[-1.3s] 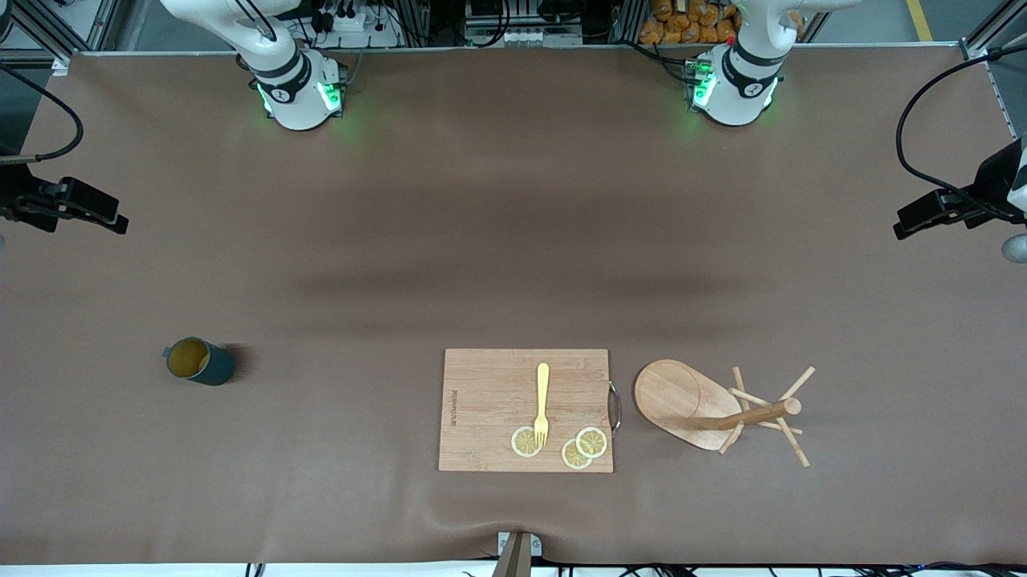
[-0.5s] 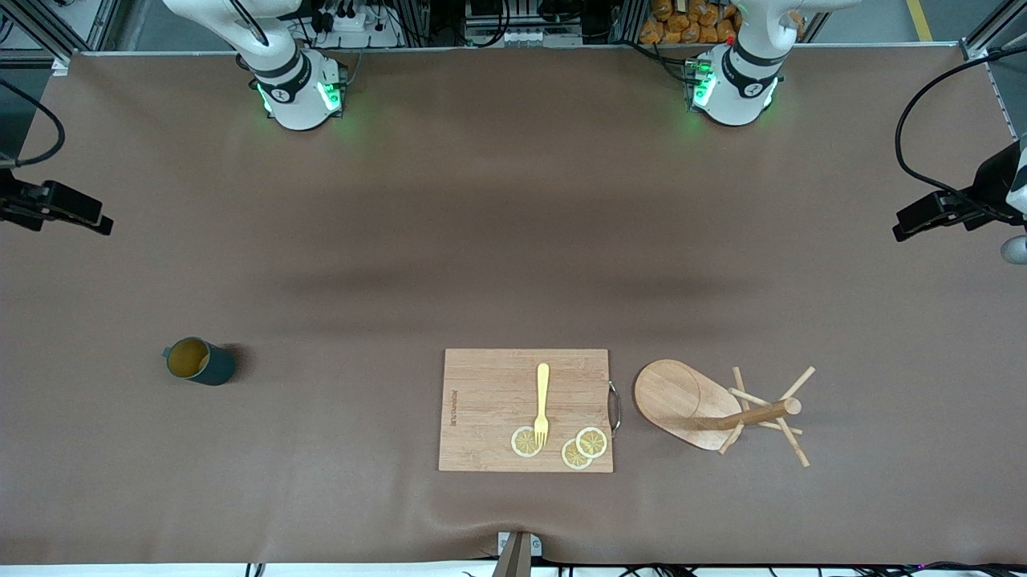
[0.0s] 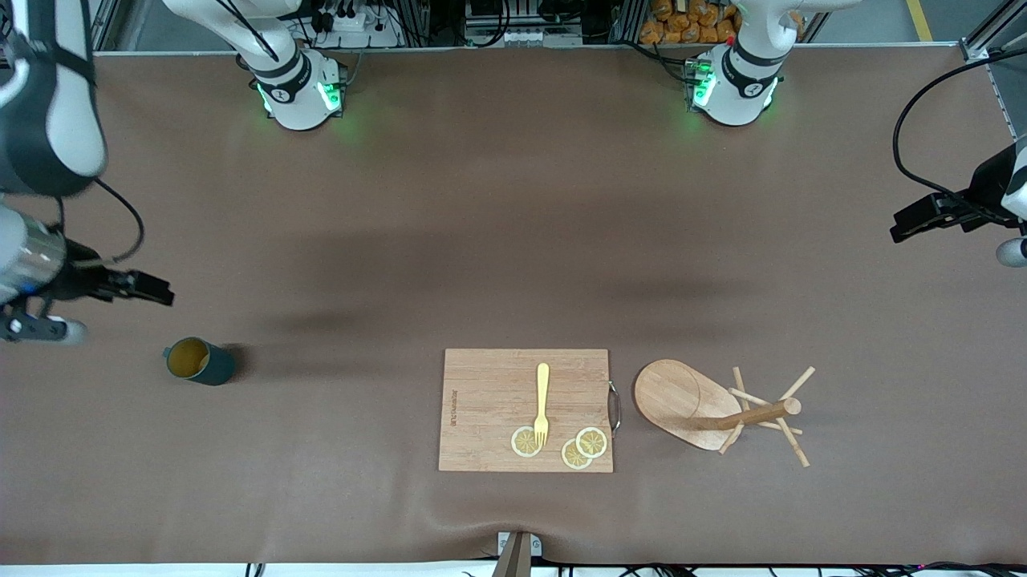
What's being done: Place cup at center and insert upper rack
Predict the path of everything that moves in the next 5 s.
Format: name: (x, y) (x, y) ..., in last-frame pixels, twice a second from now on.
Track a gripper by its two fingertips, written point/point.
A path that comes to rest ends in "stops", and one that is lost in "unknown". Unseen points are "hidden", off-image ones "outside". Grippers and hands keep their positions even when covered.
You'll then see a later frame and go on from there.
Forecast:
dark teal cup: (201, 361) (201, 361) (201, 361) (201, 361) (201, 361) (201, 361) (228, 353) (281, 338) (345, 313) (435, 264) (515, 217)
robot's left gripper: (895, 237)/(959, 227) (891, 243)/(954, 233) (907, 246)/(970, 235) (911, 248)/(971, 232) (921, 248)/(980, 230) (918, 249)/(977, 230) (919, 249)/(978, 230) (917, 249)/(976, 231) (917, 249)/(975, 231) (914, 248)/(973, 231) (897, 249)/(955, 231)
robot's right gripper: (113, 295)/(168, 299) (165, 346)/(214, 349) (184, 363)/(230, 362) (189, 362)/(233, 361) (198, 361)/(230, 360) (214, 358)/(216, 357) (214, 359)/(216, 359) (273, 334)/(275, 333) (366, 296)/(367, 295) (459, 245)/(461, 244) (532, 204)/(534, 203)

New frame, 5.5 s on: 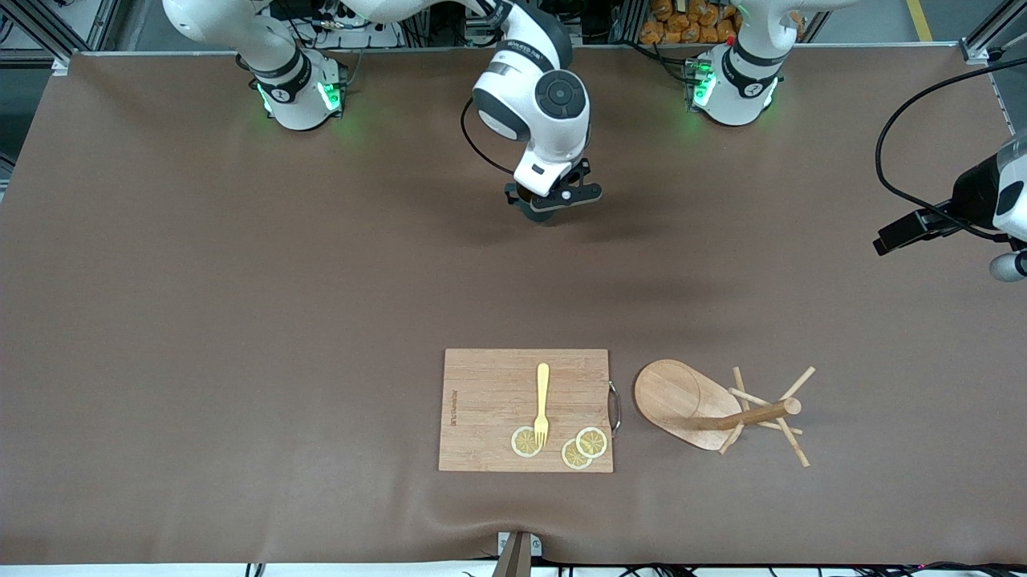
dark teal cup: (536, 199) (530, 207) (526, 216) stops
robot's left gripper: (879, 250)/(937, 232) (879, 250)/(936, 232) (879, 250)/(936, 231) (869, 251)/(925, 230) (856, 251)/(911, 229) (842, 252)/(895, 227) (826, 251)/(879, 225) (820, 251)/(872, 224) (775, 251)/(822, 218) (682, 249)/(722, 208) (575, 238)/(603, 194)
robot's right gripper: (555, 187)/(556, 186) (548, 198)/(550, 197) (544, 206)/(546, 205) (541, 212)/(544, 212) (538, 216)/(549, 214) (524, 220)/(565, 214) (469, 206)/(519, 200) (300, 186)/(363, 181) (121, 209)/(189, 203) (56, 213)/(122, 213) (37, 233)/(103, 232)

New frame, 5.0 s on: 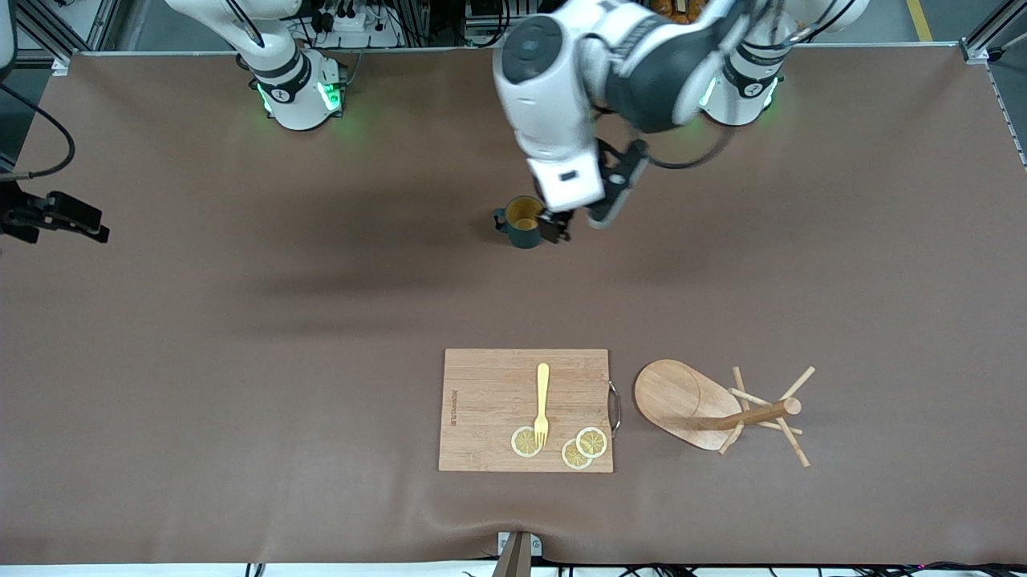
dark teal cup: (523, 221) (523, 221) (523, 221) (523, 221) (523, 221) (523, 223) (522, 220) (512, 223) (521, 236) (563, 269) (612, 307)
robot's left gripper: (567, 236)/(594, 192) (507, 212)/(534, 173) (482, 199)/(506, 164) (481, 215)/(503, 183) (488, 229)/(509, 196) (495, 229)/(508, 208) (497, 219)/(502, 212) (481, 221)/(486, 213) (483, 232)/(488, 223) (527, 256)/(532, 246) (607, 307)/(612, 296)
robot's right gripper: (39, 236)/(104, 236) (71, 268)/(133, 266) (80, 257)/(138, 255) (62, 258)/(122, 257) (70, 261)/(130, 259) (69, 260)/(129, 259) (58, 253)/(120, 255) (66, 254)/(127, 254) (70, 253)/(131, 253) stops

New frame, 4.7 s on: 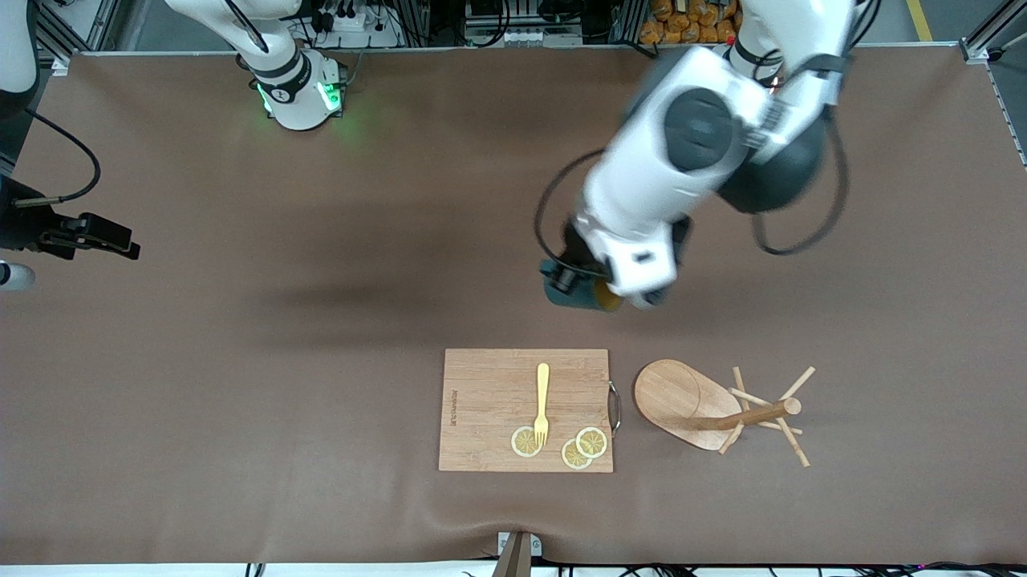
dark teal cup: (581, 284) (629, 320) (677, 356) (688, 369) (701, 378) (717, 388) (728, 394) stops
robot's left gripper: (555, 275)/(560, 263) (631, 320)/(636, 308) (701, 352)/(703, 341) (700, 361)/(701, 349) (723, 377)/(723, 364) (736, 385)/(735, 373) (759, 396)/(757, 383) (760, 400)/(757, 388) (767, 406)/(763, 389) (778, 424)/(765, 370) (774, 394)/(773, 343)

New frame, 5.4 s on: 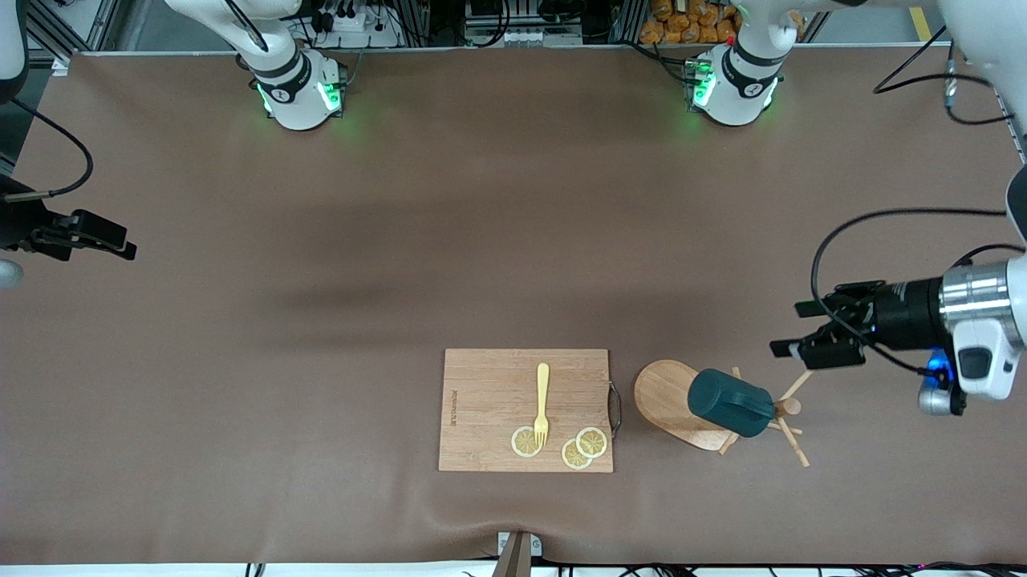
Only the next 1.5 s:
robot's left gripper: (771, 349)/(794, 312) (790, 274)/(846, 265) (843, 214)/(912, 206) (854, 199)/(926, 191)

